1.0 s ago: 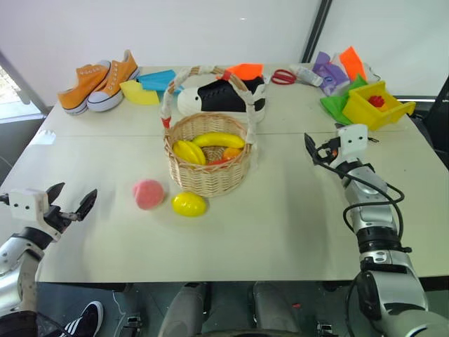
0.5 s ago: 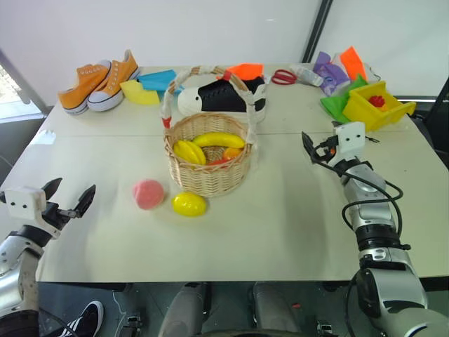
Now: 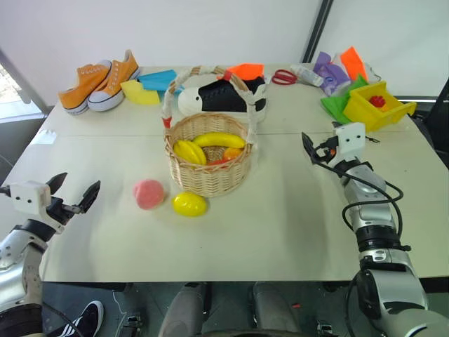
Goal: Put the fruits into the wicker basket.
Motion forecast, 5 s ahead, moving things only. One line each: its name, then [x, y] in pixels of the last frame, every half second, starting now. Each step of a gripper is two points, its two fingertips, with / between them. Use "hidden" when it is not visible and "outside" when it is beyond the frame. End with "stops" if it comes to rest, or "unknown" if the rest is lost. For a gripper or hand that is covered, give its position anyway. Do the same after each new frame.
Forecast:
pink peach: [149, 194] [149, 194] [149, 194] [149, 194] [149, 194] [148, 191] [146, 192] [168, 175] [199, 153] [211, 134] [210, 133]
left gripper: [67, 173]/[100, 180] [76, 170]/[107, 180] [84, 165]/[113, 176] [108, 174]/[132, 190] [132, 183]/[150, 204] [142, 177]/[160, 197] [144, 179]/[162, 195] [164, 154]/[185, 172] [194, 122]/[216, 141] [182, 127]/[204, 153] [181, 167]/[201, 193]
right gripper: [302, 132]/[332, 122] [300, 133]/[329, 121] [302, 141]/[330, 126] [293, 181]/[311, 155] [284, 221]/[292, 184] [279, 223]/[287, 185] [276, 214]/[286, 178] [273, 203]/[286, 169] [269, 189]/[287, 158] [269, 184]/[286, 153] [273, 196]/[288, 164]

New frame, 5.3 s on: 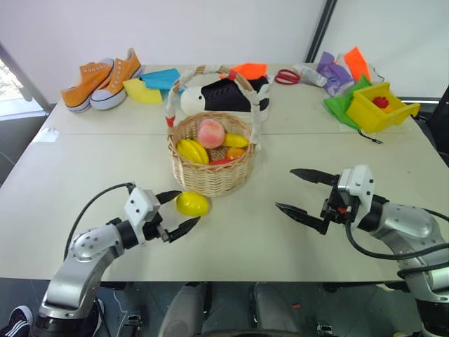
pink peach: [210, 133] [210, 133] [210, 133] [210, 133] [208, 133] [208, 133] [208, 132] [259, 123] [356, 129] [364, 133] [360, 132]
yellow lemon: [192, 204] [194, 208] [194, 210] [200, 156] [213, 141] [221, 149] [221, 149] [269, 143] [359, 152] [366, 154] [362, 152]
wicker basket: [210, 149] [210, 149] [210, 149] [210, 149] [210, 149] [210, 149] [210, 148] [267, 140] [361, 147] [367, 150] [365, 149]
left gripper: [182, 192]/[201, 217] [187, 196]/[204, 218] [187, 201]/[203, 219] [192, 147]/[211, 163] [173, 142]/[195, 160] [124, 175]/[149, 195] [102, 184]/[129, 204] [131, 168]/[154, 190] [177, 156]/[194, 183] [184, 160]/[198, 187] [169, 164]/[187, 185]
right gripper: [275, 204]/[290, 171] [275, 202]/[290, 170] [275, 201]/[290, 168] [274, 186]/[292, 155] [266, 160]/[290, 133] [242, 135]/[269, 113] [240, 124]/[256, 117] [305, 119]/[317, 118] [412, 135]/[423, 136] [414, 138]/[429, 140] [314, 183]/[354, 174]

